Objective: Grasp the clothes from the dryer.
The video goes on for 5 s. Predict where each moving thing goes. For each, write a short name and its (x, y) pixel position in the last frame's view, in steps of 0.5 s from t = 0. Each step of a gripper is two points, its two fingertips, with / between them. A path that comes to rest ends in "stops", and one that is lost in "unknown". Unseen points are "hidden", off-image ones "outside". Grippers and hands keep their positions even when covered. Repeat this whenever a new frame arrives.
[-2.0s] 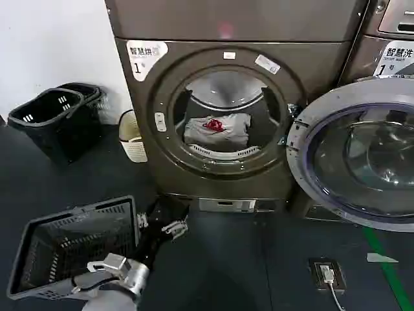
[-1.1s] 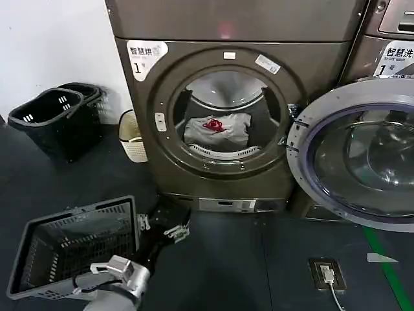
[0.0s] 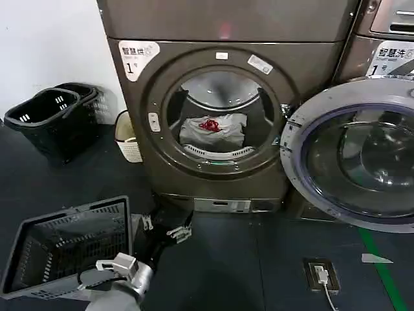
grey garment with red print: (213, 132) (209, 132) (203, 132) (196, 132) (190, 132) (186, 132) (186, 132) (186, 132) (186, 134) (185, 137) (184, 141)
robot's left gripper: (164, 218)/(188, 225) (167, 219)/(191, 225) (169, 219)/(192, 225) (172, 218)/(196, 224) (173, 213)/(197, 219) (172, 210)/(196, 215) (162, 209)/(186, 213) (155, 206)/(180, 211) (151, 207)/(176, 212) stops

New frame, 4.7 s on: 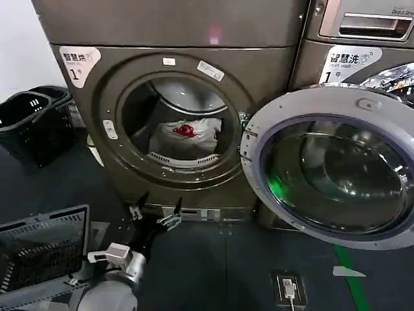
grey garment with red print: (184, 139) (184, 143) (183, 147) (182, 153) (180, 161) (177, 170) (176, 180) (175, 187) (176, 192) (176, 198) (176, 200)
robot's left gripper: (147, 206)/(172, 211) (150, 207)/(174, 212) (151, 207)/(175, 213) (154, 207)/(179, 214) (155, 207)/(180, 213) (157, 207)/(181, 213) (159, 207)/(184, 214) (154, 198)/(178, 208) (159, 178)/(175, 195) (178, 175)/(185, 196) (184, 183)/(185, 203)

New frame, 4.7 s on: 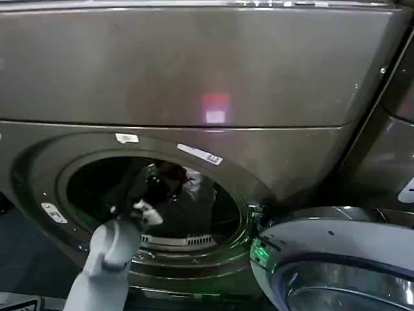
robot's left gripper: (181, 179)/(184, 200) (187, 184)/(187, 204) (188, 184)/(186, 203) (189, 195)/(185, 213) (186, 199)/(182, 217) (185, 203)/(182, 221) (185, 204)/(182, 222) (186, 208)/(184, 220) (185, 213)/(184, 216) (183, 215)/(183, 215) (193, 208)/(193, 208)

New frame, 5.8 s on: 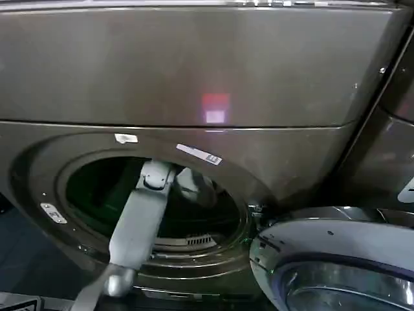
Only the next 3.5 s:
grey garment with red print: (186, 186) (181, 187) (177, 189) (175, 195) stops
robot's left gripper: (200, 153)/(200, 153) (181, 152)/(181, 152) (169, 164)/(169, 164) (161, 171)/(161, 171) (160, 174)/(160, 174) (163, 176)/(163, 176) stops

